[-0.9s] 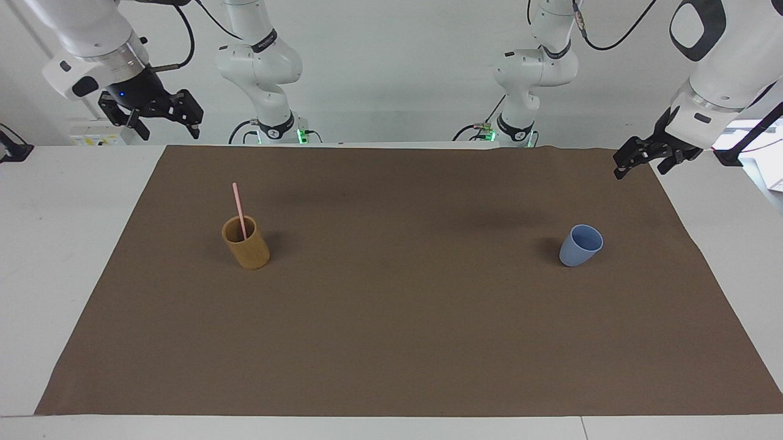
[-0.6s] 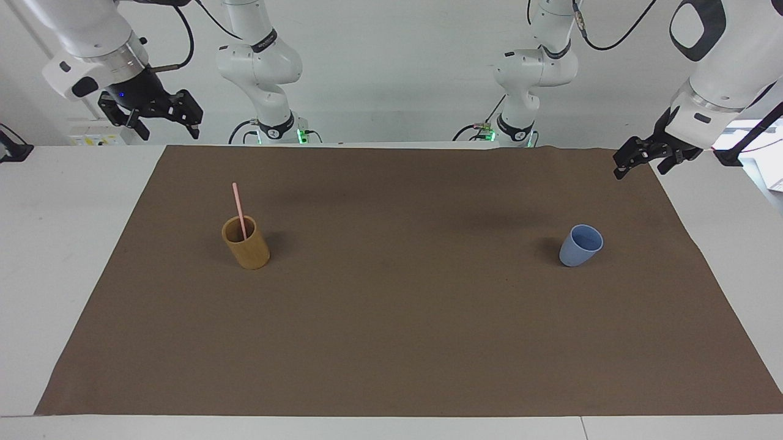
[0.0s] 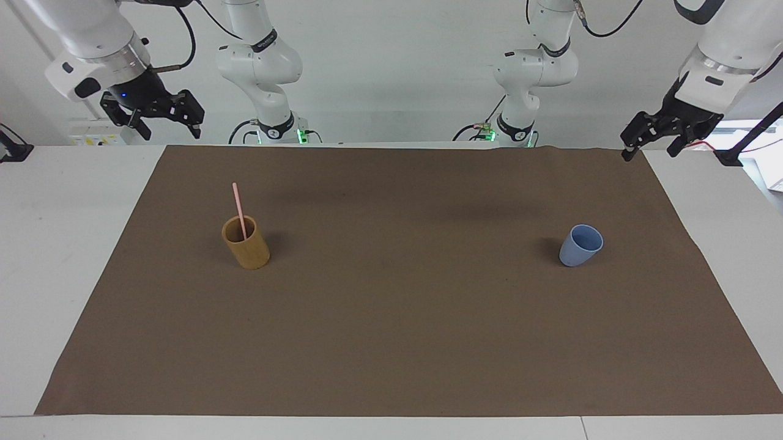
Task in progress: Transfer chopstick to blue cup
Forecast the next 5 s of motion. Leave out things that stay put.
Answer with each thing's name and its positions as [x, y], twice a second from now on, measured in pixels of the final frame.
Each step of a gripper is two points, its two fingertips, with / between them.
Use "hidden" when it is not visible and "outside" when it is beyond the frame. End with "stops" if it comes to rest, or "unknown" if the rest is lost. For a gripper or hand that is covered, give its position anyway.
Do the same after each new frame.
blue cup: [581, 246] [581, 246] [581, 246] [581, 246] [581, 246] [578, 246] [554, 250] [495, 241] [424, 223] stops
robot's left gripper: [629, 159]/[671, 154] [633, 141]/[675, 136] [632, 143]/[674, 138] [626, 152]/[665, 148] [605, 199]/[638, 191] [588, 233]/[618, 225] [593, 237]/[597, 236] [492, 232]/[493, 232] [433, 211]/[435, 211] [433, 215]/[434, 215] [425, 221]/[449, 212]
robot's right gripper: [150, 137]/[196, 135] [150, 136]/[197, 135] [151, 136]/[197, 135] [151, 135]/[198, 134] [152, 134]/[198, 133] [153, 134]/[199, 133] [154, 133]/[199, 132] [159, 133]/[203, 132] [175, 152]/[218, 149] [210, 188]/[244, 184] [214, 196]/[245, 193]

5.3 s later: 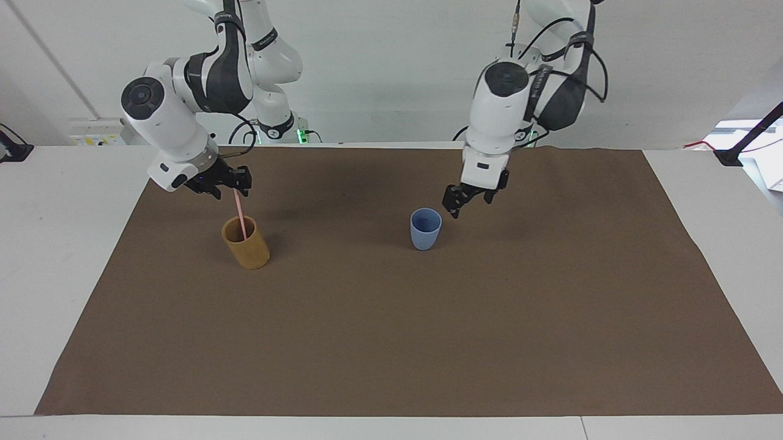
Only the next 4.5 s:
pink chopstick: [242, 222] [243, 223] [237, 213] [261, 183] [314, 145] [414, 163] [428, 181] [426, 194] [426, 208] [426, 208]
robot's left gripper: [459, 216]/[489, 202] [609, 181]/[646, 172] stops
robot's right gripper: [220, 197]/[246, 194] [232, 197]/[243, 196] [235, 192]/[238, 192] [204, 127]/[208, 127] [301, 104]/[305, 103] [424, 130]/[428, 129] [423, 148]/[426, 148] [416, 155]/[428, 155] [350, 171]/[391, 173] [183, 149]/[232, 153]

